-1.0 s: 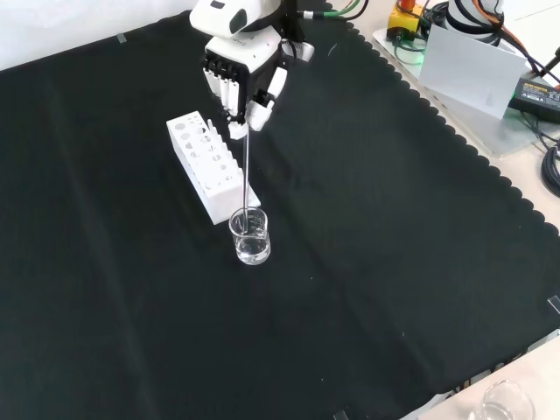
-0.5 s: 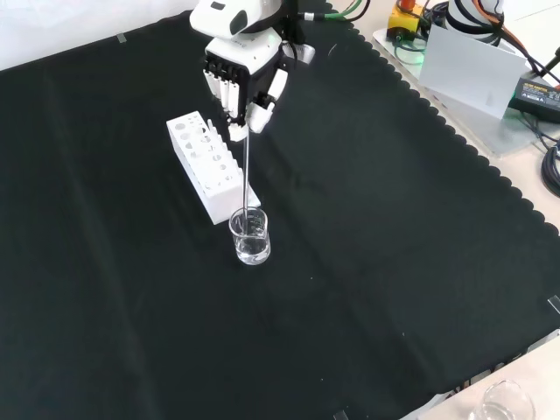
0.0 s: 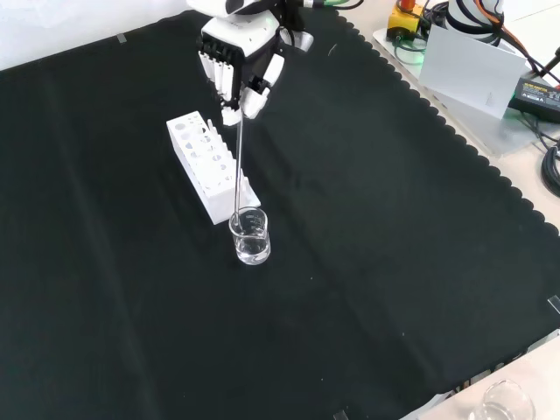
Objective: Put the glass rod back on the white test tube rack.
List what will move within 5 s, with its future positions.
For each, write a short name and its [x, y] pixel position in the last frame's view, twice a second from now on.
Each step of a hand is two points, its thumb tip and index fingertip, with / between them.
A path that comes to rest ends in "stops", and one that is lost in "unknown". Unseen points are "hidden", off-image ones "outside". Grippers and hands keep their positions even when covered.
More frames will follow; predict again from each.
glass rod: [239, 165] [231, 150] [223, 136] [212, 115] [198, 90] [191, 72] [189, 58] [186, 44] [189, 36] [201, 35] [209, 39]
five-fingered robot hand: [248, 113]/[232, 120] [241, 98]/[224, 104] [234, 84]/[216, 88] [225, 65]/[206, 67] [213, 41]/[193, 41] [207, 25]/[186, 24] [205, 14]/[184, 13] [203, 2]/[182, 2] [207, 0]/[186, 0] [219, 0]/[198, 0] [225, 0]/[205, 0]

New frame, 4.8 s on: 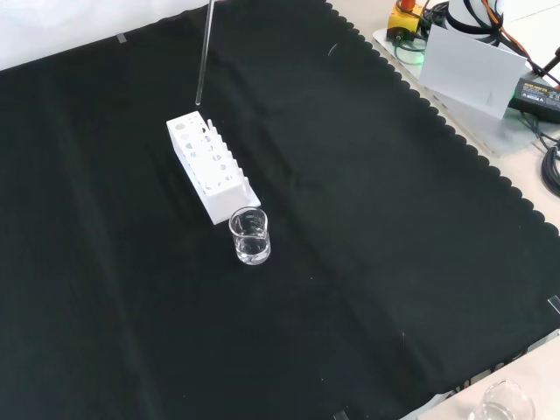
glass rod: [207, 37] [212, 42] [212, 55] [209, 64] [205, 69] [203, 76] [201, 84] [200, 92] [196, 102] [193, 110] [195, 110]
five-fingered robot hand: [223, 0]/[204, 0] [227, 0]/[207, 0] [227, 9]/[207, 9] [222, 17]/[203, 16] [216, 21]/[198, 20] [213, 29]/[195, 29] [210, 37]/[192, 38] [207, 45]/[189, 47] [199, 57]/[182, 59] [194, 66]/[177, 69] [196, 65]/[179, 66]

